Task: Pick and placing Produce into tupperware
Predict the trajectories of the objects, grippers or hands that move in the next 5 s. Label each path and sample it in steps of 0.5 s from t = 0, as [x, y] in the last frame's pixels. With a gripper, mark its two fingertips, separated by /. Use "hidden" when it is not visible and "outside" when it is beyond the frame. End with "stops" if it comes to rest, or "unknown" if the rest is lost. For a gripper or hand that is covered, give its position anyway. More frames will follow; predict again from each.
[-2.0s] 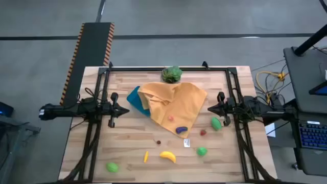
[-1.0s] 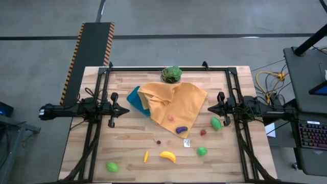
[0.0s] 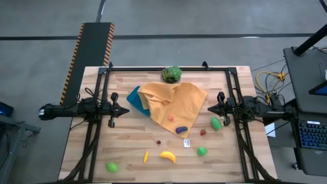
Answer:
robot's left gripper: [128, 111]/[128, 111] [128, 111]/[128, 111] [128, 111]/[128, 111] [128, 111]/[128, 111] [128, 111]/[128, 111] [125, 106]/[125, 106] [126, 99]/[126, 102] [130, 97]/[130, 103] stops
robot's right gripper: [207, 109]/[207, 109] [207, 109]/[207, 109] [207, 109]/[207, 109] [207, 109]/[207, 109] [207, 109]/[207, 109] [211, 105]/[211, 105] [212, 101]/[211, 96] [196, 104]/[195, 95] [180, 111]/[180, 102] [173, 116]/[173, 109] [172, 118]/[172, 110]

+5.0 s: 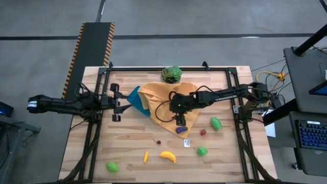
robot's right gripper: [172, 118]/[172, 110] [173, 118]/[173, 110] [172, 118]/[172, 111] [171, 120]/[171, 113] [170, 121]/[170, 114] [170, 124]/[170, 117] [170, 123]/[170, 117] [170, 123]/[170, 119] [170, 122]/[170, 120] [170, 122]/[170, 120] [167, 121]/[167, 119]

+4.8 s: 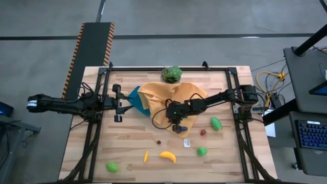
small pink peach: hidden hidden hidden [145, 105] [137, 100] [132, 97] [131, 97] [131, 97] [132, 99] [133, 100] [133, 102]
robot's left gripper: [132, 98]/[133, 104] [132, 98]/[133, 104] [132, 98]/[133, 104] [129, 96]/[130, 103] [123, 95]/[123, 101] stops
robot's right gripper: [168, 121]/[168, 120] [162, 119]/[162, 117] [154, 112]/[154, 110] [147, 106]/[147, 104] [137, 100]/[137, 99] [132, 99]/[132, 97] stops

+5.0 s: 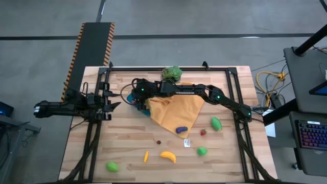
robot's right gripper: [132, 100]/[132, 96] [136, 102]/[136, 99] [146, 107]/[145, 104] [168, 104]/[168, 101] [180, 113]/[179, 109] [182, 120]/[180, 106] [182, 123]/[180, 111] [185, 126]/[183, 115] [183, 129]/[181, 118] [182, 136]/[180, 125] [181, 135]/[178, 125]

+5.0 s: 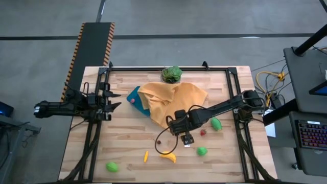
purple toy eggplant: hidden hidden hidden hidden hidden hidden hidden hidden hidden [160, 119] [153, 114]
robot's right gripper: [181, 135]/[178, 125] [181, 135]/[179, 124] [180, 135]/[177, 124] [180, 135]/[178, 124] [180, 134]/[178, 125] [181, 132]/[180, 126] [181, 131]/[180, 127] [181, 131]/[180, 127] [175, 127]/[174, 123] [159, 121]/[159, 116] [151, 116]/[151, 112]

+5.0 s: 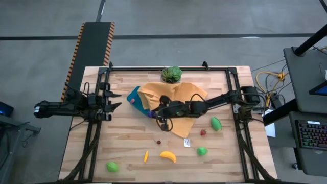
purple toy eggplant: [153, 114] [150, 105] [145, 98] [136, 97] [134, 98] [136, 100] [136, 100] [137, 100] [138, 101] [140, 101] [141, 102]
robot's right gripper: [151, 116]/[151, 112] [147, 106]/[148, 101] [145, 99]/[145, 95] [131, 98]/[132, 94] [132, 98]/[132, 94] [134, 102]/[134, 99] [134, 103]/[134, 98] [134, 104]/[134, 99] [134, 104]/[134, 99] [132, 102]/[133, 96] [141, 98]/[141, 92]

